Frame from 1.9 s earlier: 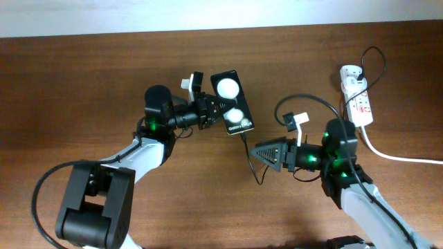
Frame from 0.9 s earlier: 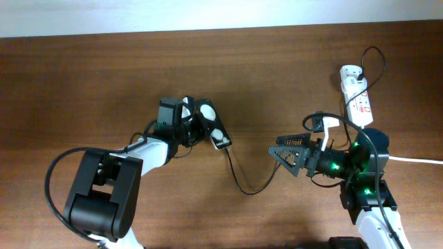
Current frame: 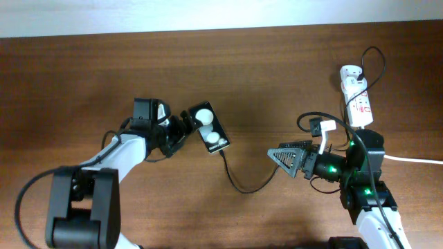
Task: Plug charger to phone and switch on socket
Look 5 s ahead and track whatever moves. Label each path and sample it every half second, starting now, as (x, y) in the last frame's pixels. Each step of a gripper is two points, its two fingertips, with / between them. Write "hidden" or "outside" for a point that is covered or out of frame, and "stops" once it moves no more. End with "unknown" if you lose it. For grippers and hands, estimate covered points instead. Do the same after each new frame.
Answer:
robot's left gripper: (184, 144)/(202, 125) (200, 134)/(228, 133) (196, 143)/(228, 143) stops
robot's right gripper: (270, 151)/(279, 146) (293, 140)/(322, 141) (323, 132)/(360, 141) (377, 111)/(378, 111) (382, 88)/(382, 88) (366, 94)/(366, 94) (363, 92)/(363, 92) (362, 95)/(362, 95) (362, 92)/(362, 92) (363, 98)/(363, 98) (343, 102)/(343, 102)

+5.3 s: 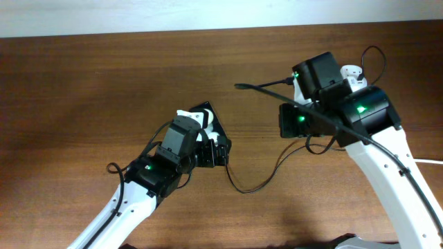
robot's left gripper: (196, 143)/(228, 143) (196, 143)/(228, 143) (195, 146)/(227, 147) (118, 182)/(146, 167) (117, 167)/(145, 158) (115, 162)/(145, 155) stops
robot's right gripper: (288, 122)/(288, 122) (266, 128)/(304, 125) (266, 128)/(304, 125) (267, 128)/(305, 126) (267, 128)/(305, 126) (267, 128)/(305, 126) (268, 127)/(306, 124) (268, 118)/(304, 113) (286, 153)/(319, 146) (288, 157)/(321, 149) (288, 157)/(320, 149)

